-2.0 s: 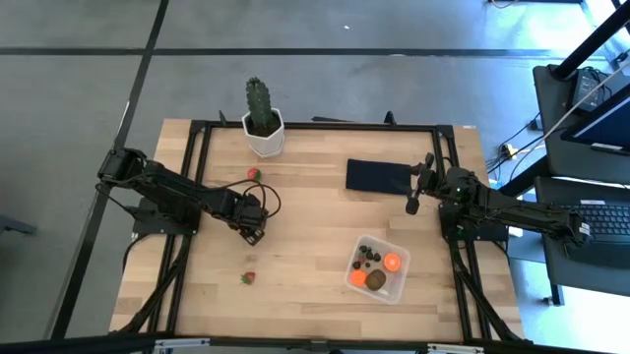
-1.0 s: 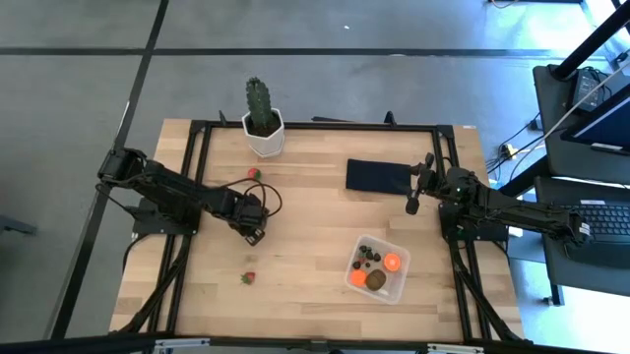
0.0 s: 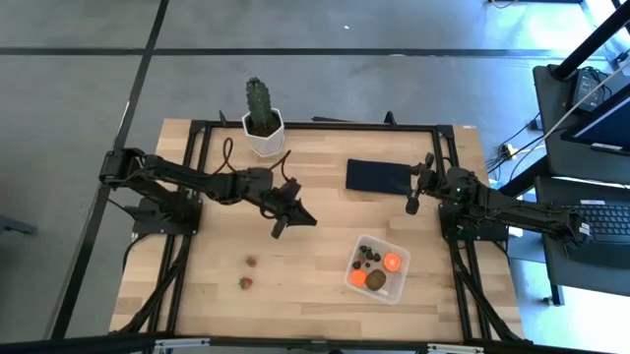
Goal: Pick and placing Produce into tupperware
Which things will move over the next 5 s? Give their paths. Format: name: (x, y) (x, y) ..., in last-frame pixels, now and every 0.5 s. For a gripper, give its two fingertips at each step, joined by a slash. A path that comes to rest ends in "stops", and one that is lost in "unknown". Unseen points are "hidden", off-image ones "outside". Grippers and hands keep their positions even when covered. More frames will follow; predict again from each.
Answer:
small strawberry: (251, 262) (248, 246) (247, 243) (247, 243) (247, 243) (247, 243) (247, 243) (247, 243) (247, 243) hidden hidden
robot's left gripper: (317, 222)/(316, 222) (318, 217)/(318, 219) (321, 207)/(318, 220) (322, 193)/(321, 213) (322, 198)/(320, 219) (303, 196)/(309, 214) (248, 207)/(262, 219) (244, 220)/(259, 231) (242, 232)/(257, 241) (241, 236)/(255, 245) (239, 239)/(254, 248)

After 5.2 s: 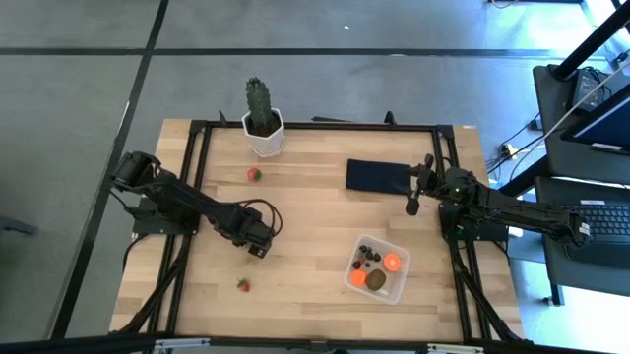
small strawberry: hidden hidden hidden hidden hidden hidden hidden (358, 237) (375, 248) (379, 253) (381, 253)
robot's left gripper: (240, 240)/(255, 249) (242, 240)/(255, 249) (245, 240)/(255, 246) (247, 241)/(252, 245) (246, 243)/(252, 247) (285, 255)/(287, 257) (329, 222)/(329, 226) (367, 234)/(366, 240) (376, 249)/(374, 254) (377, 247)/(375, 255) (369, 225)/(367, 233)

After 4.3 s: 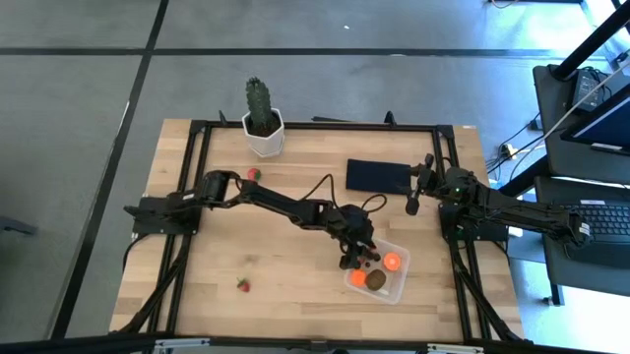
robot's left gripper: (376, 248)/(375, 255) (375, 236)/(373, 245) (344, 198)/(344, 208) (302, 210)/(303, 220) (278, 253)/(277, 264) (282, 268)/(280, 280) (276, 254)/(274, 278) (265, 252)/(266, 279) (256, 267)/(254, 293) (248, 276)/(248, 301) (246, 274)/(247, 299)

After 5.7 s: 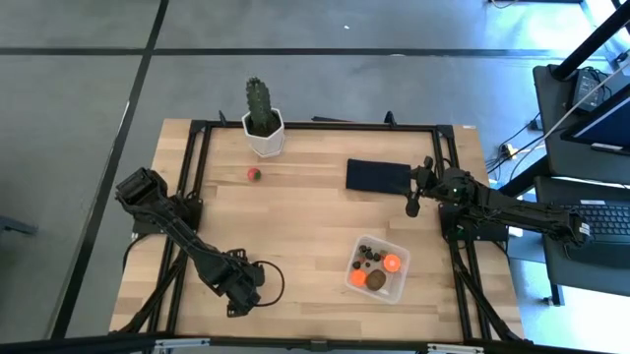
robot's left gripper: (246, 274)/(247, 299) (246, 274)/(247, 299) (249, 276)/(250, 301) (250, 278)/(251, 302) (251, 279)/(251, 303) (253, 276)/(254, 300) (251, 277)/(253, 301) (247, 280)/(248, 301) (245, 282)/(246, 297) (244, 284)/(245, 294) (242, 292)/(243, 300)

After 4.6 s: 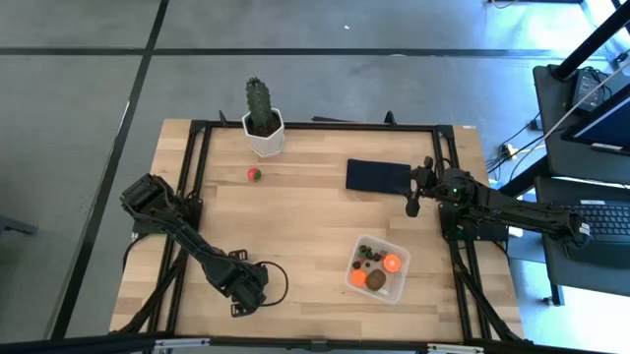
leafy red strawberry: hidden hidden (300, 286) (348, 247) (372, 255) (368, 261) stops
robot's left gripper: (244, 285)/(245, 293) (244, 292)/(245, 300) (304, 288)/(302, 294) (355, 244)/(353, 252) (378, 252)/(375, 260) (377, 250)/(374, 263) (362, 239)/(359, 252) (316, 196)/(315, 211) (260, 161)/(265, 174) (249, 156)/(254, 168) (249, 170)/(252, 181)

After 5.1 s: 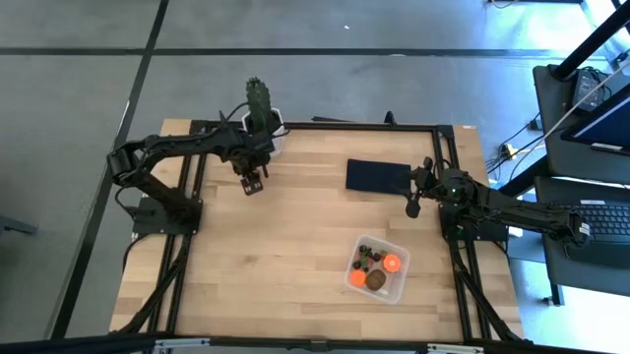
round green-capped strawberry: (254, 174) (254, 174) (254, 174) (254, 174) (254, 174) (254, 174) hidden hidden hidden hidden (285, 185)
robot's left gripper: (249, 170)/(253, 181) (251, 168)/(256, 179) (248, 164)/(257, 180) (247, 162)/(256, 179) (250, 161)/(260, 177) (248, 166)/(258, 182) (251, 168)/(262, 183) (250, 170)/(261, 185) (252, 171)/(260, 182) (253, 172)/(259, 181) (266, 181)/(270, 190)

